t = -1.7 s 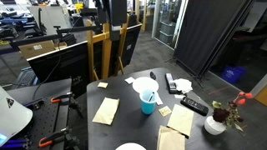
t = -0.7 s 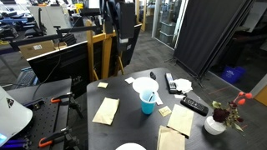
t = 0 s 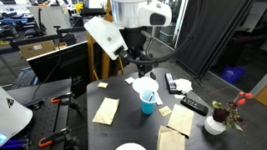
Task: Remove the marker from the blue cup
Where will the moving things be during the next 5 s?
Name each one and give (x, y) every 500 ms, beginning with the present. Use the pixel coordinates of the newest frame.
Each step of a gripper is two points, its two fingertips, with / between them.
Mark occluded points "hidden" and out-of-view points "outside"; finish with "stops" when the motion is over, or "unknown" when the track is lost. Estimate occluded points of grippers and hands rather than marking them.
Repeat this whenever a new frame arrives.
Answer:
gripper: (142, 76)/(128, 62) (148, 83)/(133, 73) (148, 91)/(135, 81) (148, 94)/(134, 84) (146, 97)/(133, 88) (148, 98)/(139, 92) (151, 97)/(143, 92) (152, 96)/(147, 93) (151, 98)/(147, 95) stops

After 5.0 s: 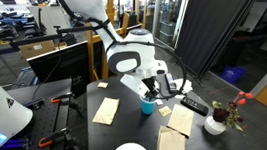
black and white marker: (150, 99) (150, 100) (151, 99) (153, 93) (152, 81) (145, 68) (132, 66) (121, 68) (112, 72) (109, 79) (110, 84)
gripper: (152, 99)/(148, 96) (154, 98)/(150, 96) (154, 96)/(152, 96) (157, 89)/(156, 89) (158, 72)/(156, 72) (150, 59)/(148, 59) (138, 58)/(136, 57) (127, 62)/(125, 61) (116, 66)/(115, 66) (113, 73)/(111, 72) (114, 79)/(112, 78)

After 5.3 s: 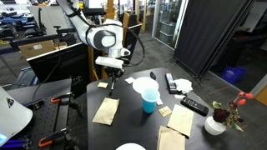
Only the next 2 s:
black and white marker: (112, 87) (117, 88) (118, 90) stops
gripper: (116, 82)/(114, 81) (120, 83)/(119, 83) (124, 82)/(117, 81) (129, 74)/(118, 72) (129, 62)/(118, 60)

